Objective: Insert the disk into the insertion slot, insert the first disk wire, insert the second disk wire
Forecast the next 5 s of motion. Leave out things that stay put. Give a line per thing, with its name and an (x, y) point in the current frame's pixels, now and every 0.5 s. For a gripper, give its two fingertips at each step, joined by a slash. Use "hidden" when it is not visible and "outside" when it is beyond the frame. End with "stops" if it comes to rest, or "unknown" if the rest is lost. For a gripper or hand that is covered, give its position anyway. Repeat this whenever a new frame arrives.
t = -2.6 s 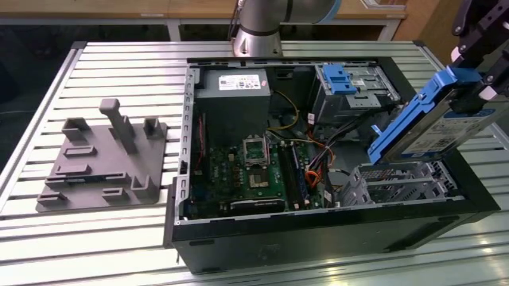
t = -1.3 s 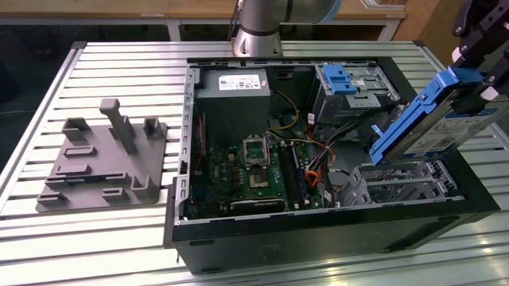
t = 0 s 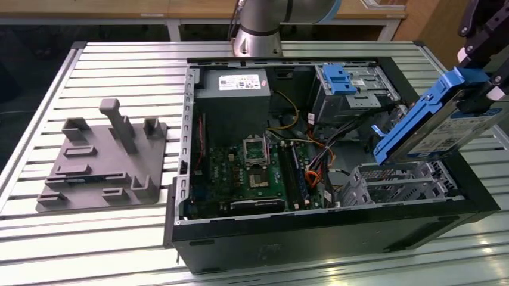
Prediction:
hard disk in blue caddy: (445, 118) (444, 117) (440, 118) (438, 120) (436, 124) (434, 126) (432, 128) (430, 130) (428, 132) (427, 134) (426, 135)
gripper: (451, 85)/(466, 104) (449, 84)/(463, 103) (445, 85)/(458, 104) (442, 89)/(455, 107) (440, 92)/(452, 110) (437, 95)/(450, 113) (435, 98)/(448, 116) (433, 100)/(445, 118) (431, 102)/(444, 120) (430, 104)/(442, 122) (429, 106)/(440, 124)

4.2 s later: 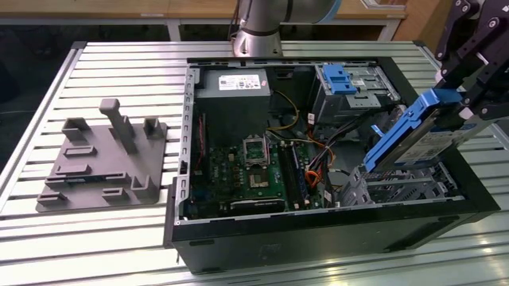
hard disk in blue caddy: (428, 133) (427, 134) (426, 136) (424, 138) (423, 139) (422, 141) (421, 143) (420, 144) (419, 146) stops
gripper: (431, 103)/(443, 121) (429, 104)/(441, 123) (428, 106)/(440, 124) (427, 108)/(438, 126) (426, 110)/(437, 128) (426, 113)/(437, 131) (424, 115)/(435, 133) stops

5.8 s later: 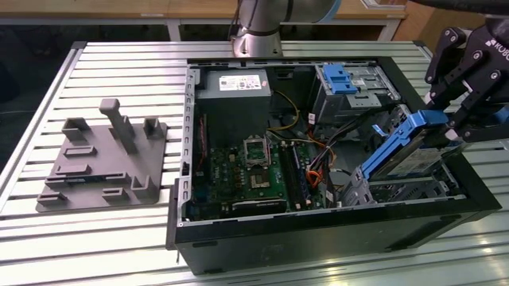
hard disk in blue caddy: (417, 150) (414, 154) (411, 158) (408, 162) (404, 165) (397, 170) (396, 171) (395, 172) (392, 177) (389, 181) (386, 186)
gripper: (420, 122)/(430, 140) (416, 127)/(426, 145) (413, 132)/(422, 149) (409, 136)/(418, 154) (406, 140)/(414, 158) (404, 141)/(413, 161) (403, 138)/(416, 164) (402, 138)/(416, 164) (401, 133)/(419, 168) stops

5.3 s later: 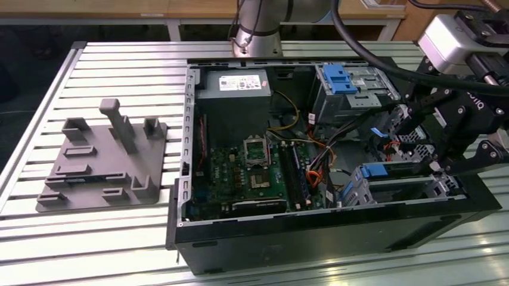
gripper: (401, 134)/(418, 168) (401, 134)/(418, 168) (405, 135)/(422, 169) (405, 135)/(419, 169) (398, 128)/(411, 159) (394, 125)/(407, 155) (395, 130)/(407, 154) (399, 134)/(409, 154) (403, 137)/(413, 157) (402, 136)/(413, 155) (397, 127)/(407, 145)

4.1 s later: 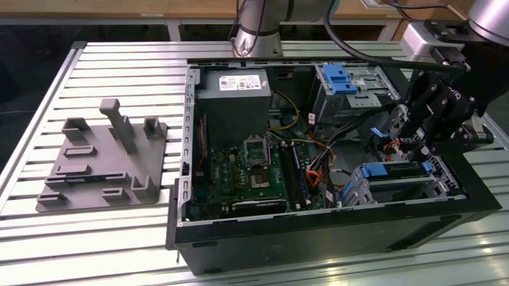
gripper: (403, 138)/(414, 158) (401, 134)/(412, 153) (397, 128)/(407, 146) (399, 133)/(410, 150) (400, 136)/(412, 153) (402, 137)/(415, 154) (407, 137)/(420, 154) (404, 135)/(418, 151) (402, 133)/(415, 149) (401, 133)/(414, 148) (404, 138)/(414, 150)

